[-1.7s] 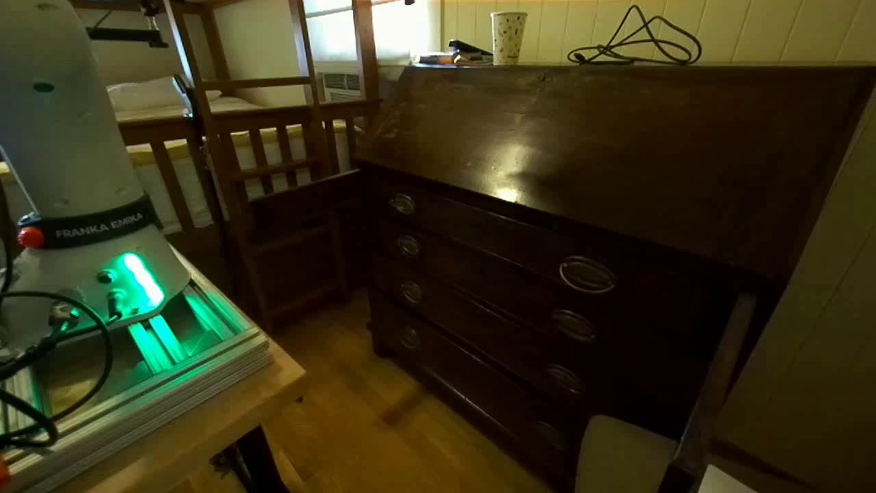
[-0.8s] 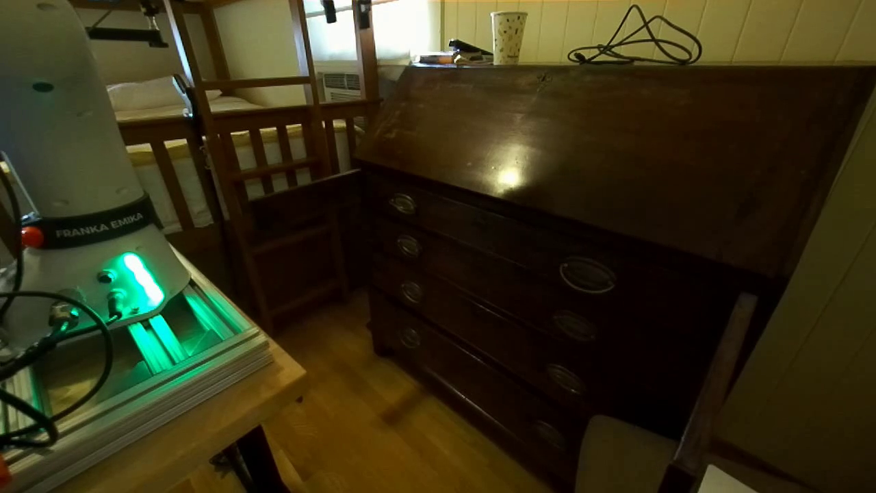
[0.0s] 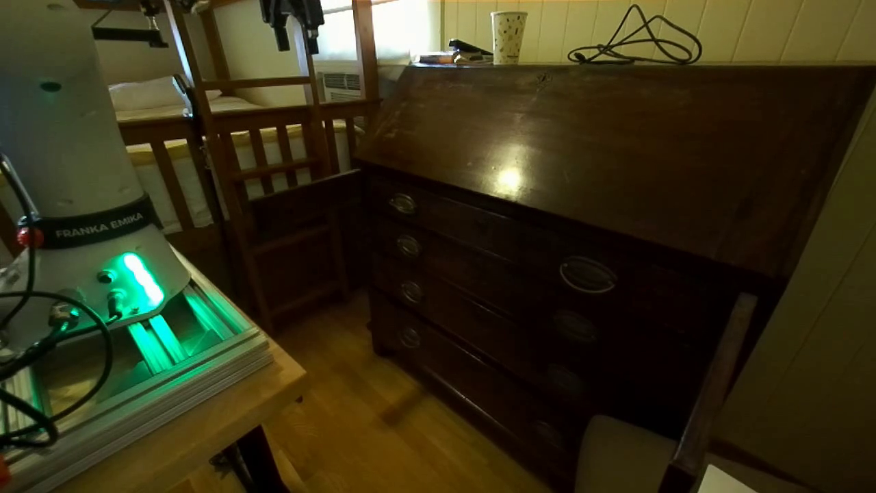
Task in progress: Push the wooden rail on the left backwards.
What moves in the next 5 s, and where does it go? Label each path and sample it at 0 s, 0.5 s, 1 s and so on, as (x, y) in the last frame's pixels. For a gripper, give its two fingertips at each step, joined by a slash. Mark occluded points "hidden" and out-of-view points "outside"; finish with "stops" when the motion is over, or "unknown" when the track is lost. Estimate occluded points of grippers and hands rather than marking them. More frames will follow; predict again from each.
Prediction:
gripper: (315, 53)/(288, 50) (303, 99)/(285, 97) (301, 130)/(282, 124) (291, 154)/(272, 149) (300, 154)/(286, 152) (292, 166)/(282, 163) (293, 186)/(283, 182) (292, 194)/(282, 190) (295, 198)/(286, 195) (296, 201)/(291, 198) (298, 203)/(295, 201)

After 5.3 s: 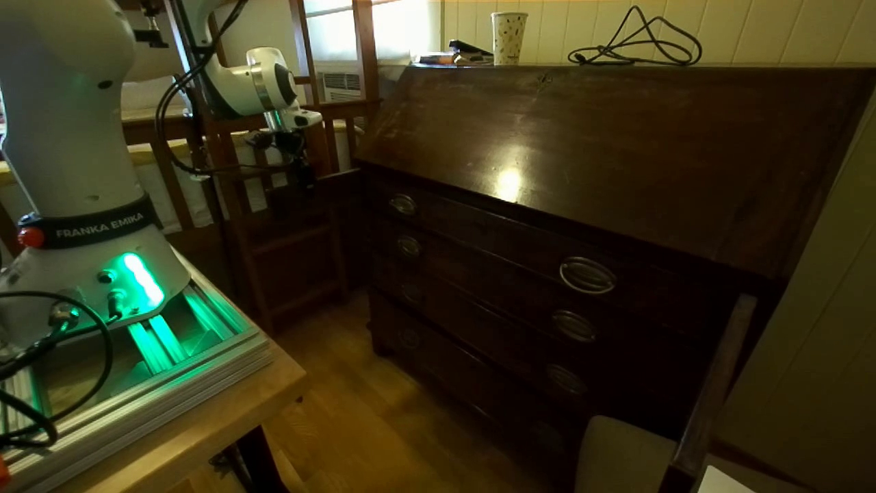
dark wooden rail: (322, 199) (332, 195) (338, 193) (338, 193) (338, 193) (338, 193) (340, 192) (350, 189) (366, 185) stops
gripper: (313, 195)/(310, 193) (331, 187)/(326, 185) (320, 179)/(311, 173) (297, 189)/(287, 183) (292, 191)/(281, 185) (293, 197)/(286, 192) (296, 199)/(293, 197) (309, 193)/(306, 191) (332, 188)/(329, 187) (339, 186)/(335, 185) (343, 179)/(333, 176)

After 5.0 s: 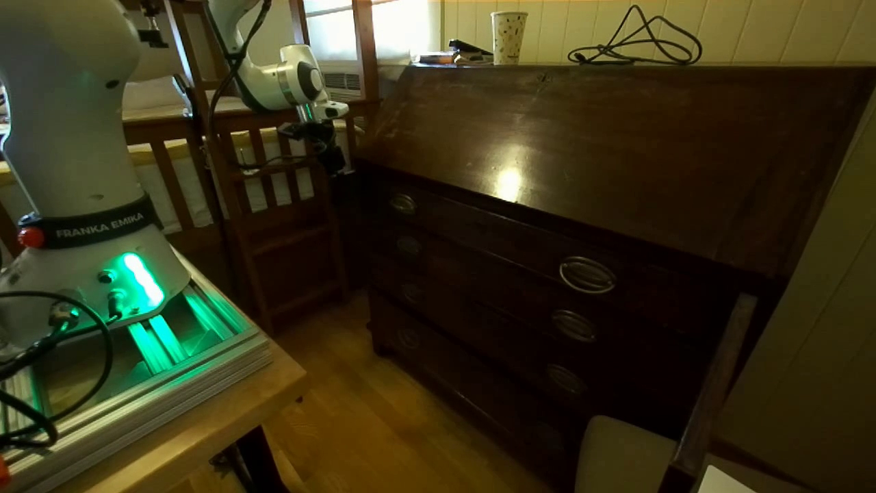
gripper: (343, 179)/(333, 176) (306, 190)/(297, 183) (313, 184)/(302, 177) (314, 186)/(303, 182) (315, 192)/(307, 188) (319, 196)/(317, 195) stops

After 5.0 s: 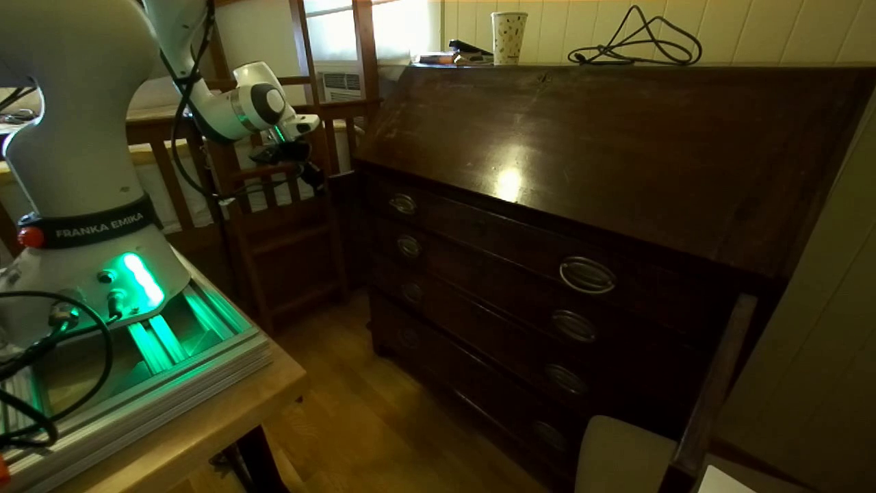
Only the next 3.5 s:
dark wooden rail: (371, 183) (371, 183) (374, 183) (386, 179) (394, 177) stops
gripper: (323, 194)/(323, 194) (329, 191)/(329, 191) (331, 194)/(331, 194) (347, 191)/(347, 190) (358, 189)/(358, 189) (354, 192)/(354, 192) (322, 191)/(322, 191) unknown

